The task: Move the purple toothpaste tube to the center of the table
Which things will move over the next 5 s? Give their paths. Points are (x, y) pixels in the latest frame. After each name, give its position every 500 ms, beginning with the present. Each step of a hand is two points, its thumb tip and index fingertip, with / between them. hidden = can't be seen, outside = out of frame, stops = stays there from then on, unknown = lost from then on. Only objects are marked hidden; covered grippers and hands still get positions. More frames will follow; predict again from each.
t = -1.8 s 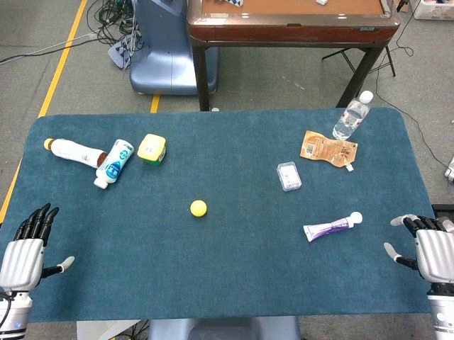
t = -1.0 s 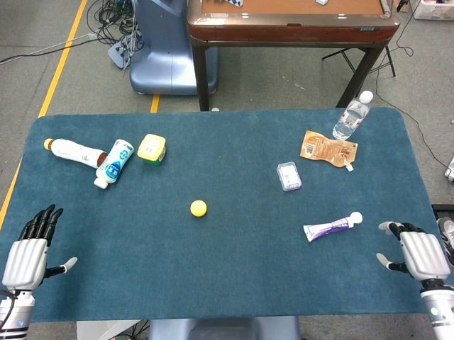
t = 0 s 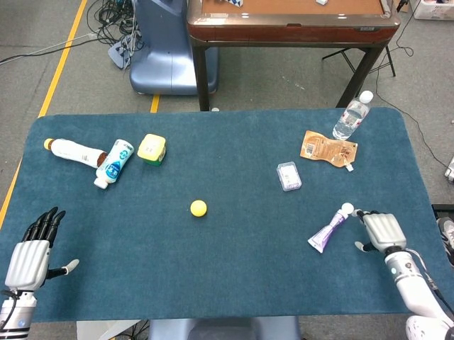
purple toothpaste tube: (331, 229) (327, 227) (327, 226) (328, 225) (337, 225) (340, 225) (340, 225) (337, 222) (334, 225) stops
right robot hand: (356, 243)/(353, 214) (327, 230)/(321, 200) (312, 246)/(301, 216) (315, 254)/(302, 225) (332, 255)/(319, 226) (351, 245)/(344, 213) (358, 240)/(353, 208) (331, 238)/(325, 203) (335, 238)/(327, 204) (336, 237)/(328, 207) (333, 236)/(328, 212)

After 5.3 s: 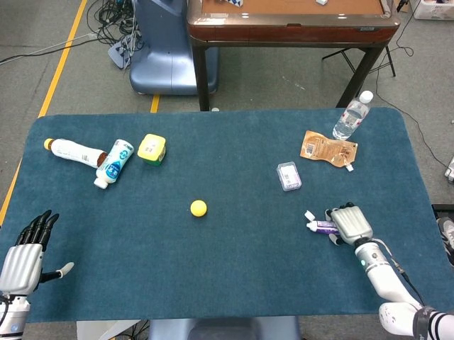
purple toothpaste tube: (332, 227) (330, 229) (323, 226) (300, 223) (262, 222) (237, 223) (226, 226) (222, 225) (221, 222) (218, 220) (219, 216)
left robot hand: (72, 263)/(58, 215) (71, 263)/(58, 214) (74, 258)/(65, 208) (96, 248)/(101, 201) (133, 243)/(153, 205) (160, 247)/(187, 215) (176, 251)/(205, 222) (177, 251)/(206, 223) (169, 249)/(196, 217) stops
right robot hand: (331, 236)/(327, 215) (328, 236)/(326, 217) (322, 232)/(319, 214) (301, 229)/(295, 211) (269, 228)/(257, 212) (245, 229)/(231, 214) (233, 231)/(218, 216) (228, 230)/(215, 216) (228, 227)/(216, 212) (225, 224)/(212, 208) (223, 220)/(211, 203)

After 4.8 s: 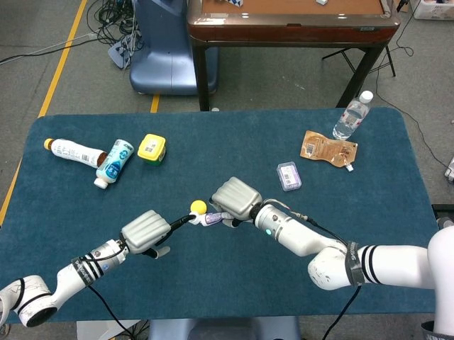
purple toothpaste tube: (217, 217) (222, 213) (230, 212) (229, 219) (211, 229) (186, 231) (168, 228) (162, 224) (160, 222) (161, 222) (188, 229)
left robot hand: (169, 249)/(195, 217) (170, 249)/(194, 221) (153, 233)/(169, 197) (126, 211)/(141, 175) (115, 193)/(130, 160) (122, 188)/(137, 154) (128, 189)/(142, 151) (136, 195)/(150, 155) (143, 199)/(158, 159) (144, 199)/(158, 158) (136, 200)/(146, 157)
right robot hand: (223, 222)/(211, 205) (222, 217)/(211, 200) (231, 216)/(224, 198) (229, 223)/(226, 206) (212, 234)/(211, 217) (186, 237)/(187, 219) (168, 234)/(170, 216) (161, 230)/(163, 213) (158, 228)/(160, 212) (160, 228)/(163, 212) (186, 233)/(184, 217)

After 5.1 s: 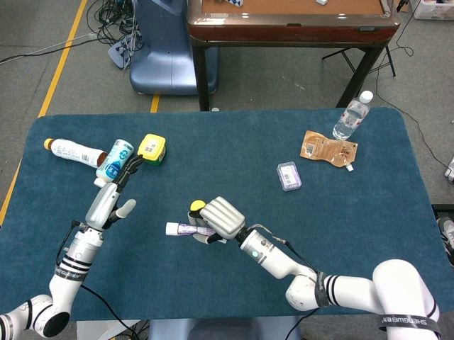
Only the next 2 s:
purple toothpaste tube: (196, 231) (203, 237) (197, 250) stops
left robot hand: (134, 201)/(143, 157) (132, 206)/(139, 162) (121, 206)/(118, 162) (97, 219)/(82, 173) (72, 237)/(60, 189)
right robot hand: (194, 235)/(191, 218) (206, 238)/(193, 219) (247, 219)/(235, 197) (322, 210)/(321, 197) (365, 220)/(366, 213)

